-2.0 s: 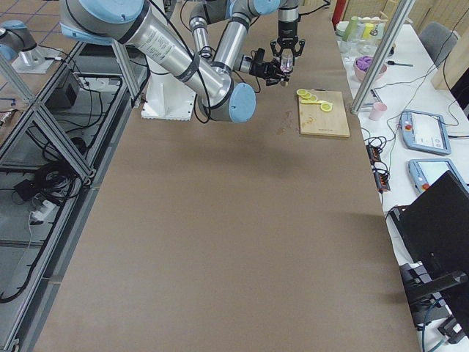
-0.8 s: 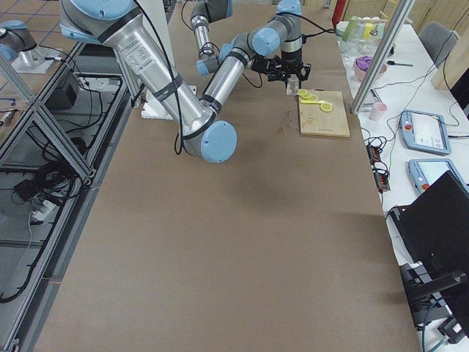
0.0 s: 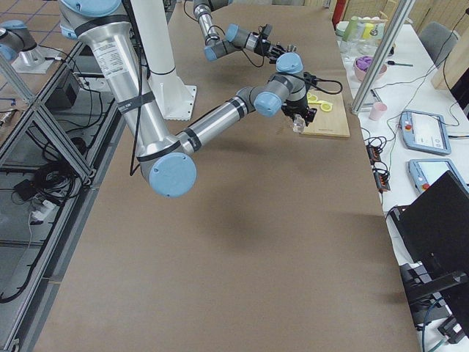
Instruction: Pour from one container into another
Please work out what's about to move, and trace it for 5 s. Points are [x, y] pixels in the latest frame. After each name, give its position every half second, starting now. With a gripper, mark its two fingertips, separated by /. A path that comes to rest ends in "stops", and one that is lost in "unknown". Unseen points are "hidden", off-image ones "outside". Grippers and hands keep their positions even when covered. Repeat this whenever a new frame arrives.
small clear glass: [298, 124] [297, 147] [295, 167] [295, 179] [291, 180] [285, 174] [280, 171] [279, 174] [279, 175] [279, 175] hidden
metal jigger: [290, 56] [284, 47] [278, 38] [272, 30] [267, 27] [260, 28] [255, 30] [253, 33] [252, 35] [251, 38] [250, 40]
robot's left gripper: [291, 60]/[290, 63] [286, 49]/[285, 51] [279, 40]/[278, 42] [273, 32]/[273, 34] [268, 27]/[268, 29] [261, 28]/[261, 30] [256, 32]/[256, 34] [254, 35]/[254, 37] [253, 38]/[253, 40] [252, 40]/[252, 42] [252, 42]/[252, 44]
robot's right gripper: [296, 123]/[307, 125] [296, 143]/[306, 148] [296, 166]/[304, 174] [296, 177]/[303, 185] [293, 172]/[300, 180] [287, 164]/[294, 172] [283, 166]/[290, 173] [281, 169]/[288, 176] [280, 170]/[287, 178] [278, 166]/[288, 178] [275, 162]/[288, 175]

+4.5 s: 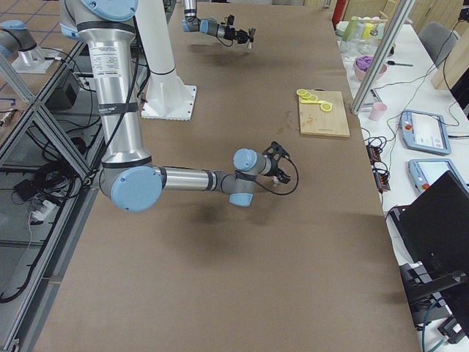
robot's right gripper: [277, 166]/[289, 178] [275, 162]/[288, 175] [274, 179]/[287, 195] [271, 214]/[279, 237] [273, 225]/[278, 250] [265, 236]/[267, 261] [266, 238]/[271, 264] [277, 228]/[283, 253] [279, 218]/[285, 243] [267, 215]/[272, 240] [268, 216]/[273, 240]

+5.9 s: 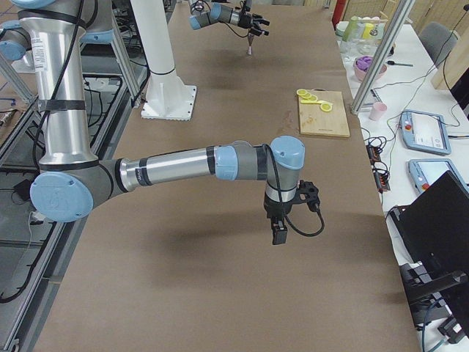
robot's left gripper: [268, 25]/[267, 35] [282, 28]/[281, 40] [287, 32]/[284, 46] [286, 38]/[282, 50] [288, 33]/[282, 43] [292, 14]/[286, 22] outside/[280, 7] outside outside stops
robot's right gripper: [270, 219]/[276, 243] [274, 218]/[280, 242] [271, 217]/[278, 241] [268, 218]/[273, 243] [271, 215]/[276, 239] [271, 206]/[274, 230] [268, 209]/[271, 234] [267, 210]/[269, 235] [264, 216]/[267, 241] stops

